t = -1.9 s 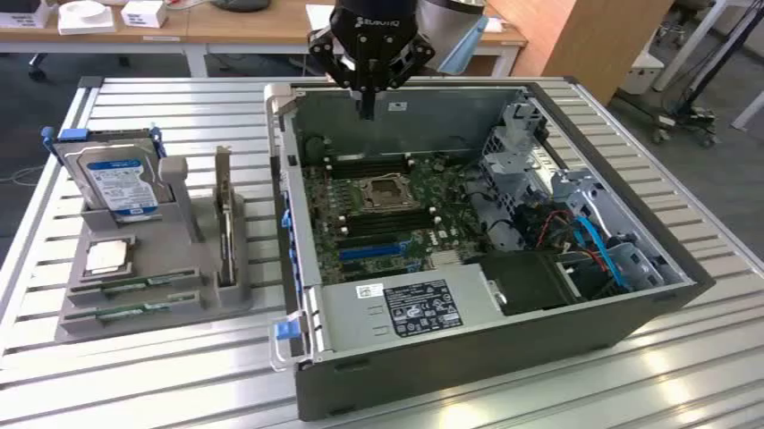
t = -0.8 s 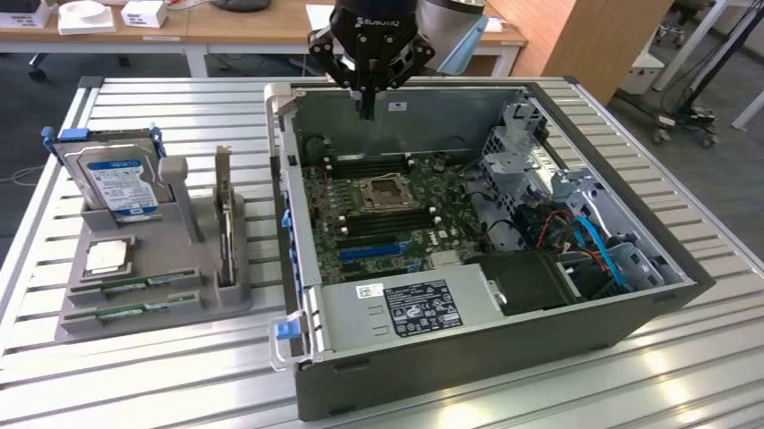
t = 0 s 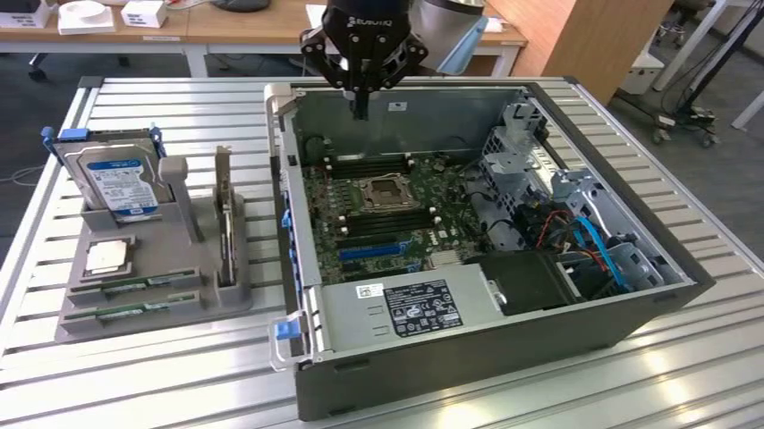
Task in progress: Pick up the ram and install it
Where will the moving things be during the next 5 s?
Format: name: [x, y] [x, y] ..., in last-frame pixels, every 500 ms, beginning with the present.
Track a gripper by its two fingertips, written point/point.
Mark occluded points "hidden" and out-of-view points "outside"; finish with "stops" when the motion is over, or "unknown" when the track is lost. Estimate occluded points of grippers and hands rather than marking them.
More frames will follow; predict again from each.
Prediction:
gripper: [359, 115]/[359, 115] [352, 115]/[352, 115] [344, 116]/[343, 116] [335, 116]/[335, 116] [326, 116]/[326, 116] [318, 117]/[317, 117] [308, 117]/[308, 117] [297, 117]/[297, 117] [283, 118]/[283, 118] [269, 118]/[269, 118] [256, 119]/[256, 119]

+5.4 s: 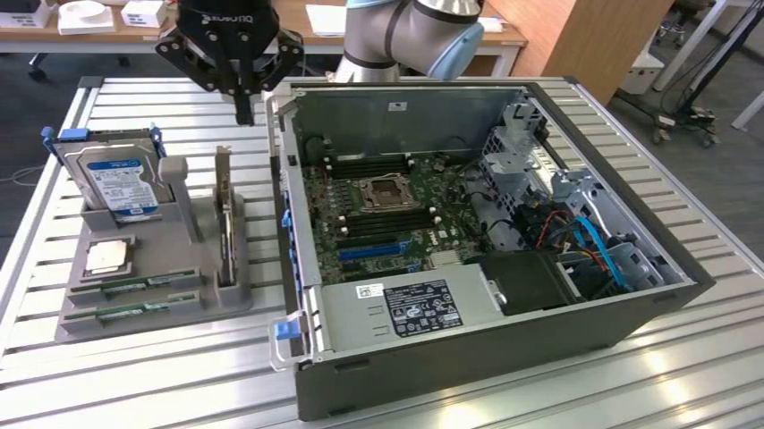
gripper: [247, 119]/[247, 119] [236, 120]/[236, 120] [224, 120]/[224, 120] [212, 121]/[212, 121] [198, 122]/[198, 122] [182, 122]/[182, 122] [168, 123]/[167, 123] [154, 123]/[154, 123] [140, 124]/[140, 124] [128, 125]/[128, 125] [119, 125]/[119, 125]

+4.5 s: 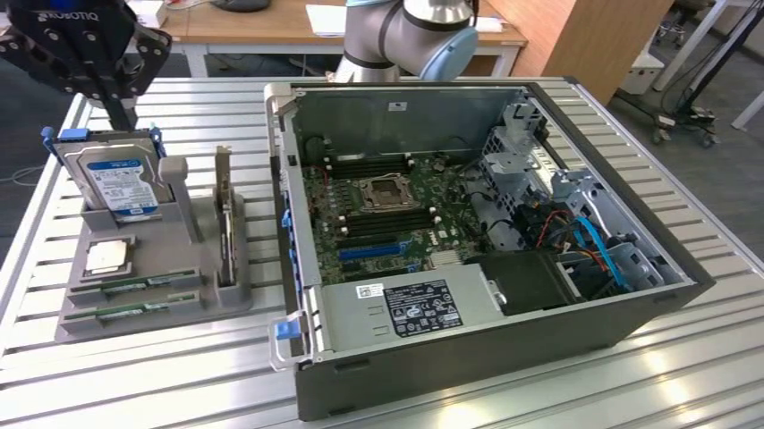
gripper: [128, 125]/[128, 125] [119, 125]/[119, 125] [109, 126]/[109, 126] [105, 126]/[104, 126] [104, 126]/[104, 126] [104, 129]/[103, 129] [102, 134]/[102, 134] [101, 138]/[101, 138] [100, 142]/[99, 142] [98, 145]/[98, 145] [97, 149]/[97, 149]

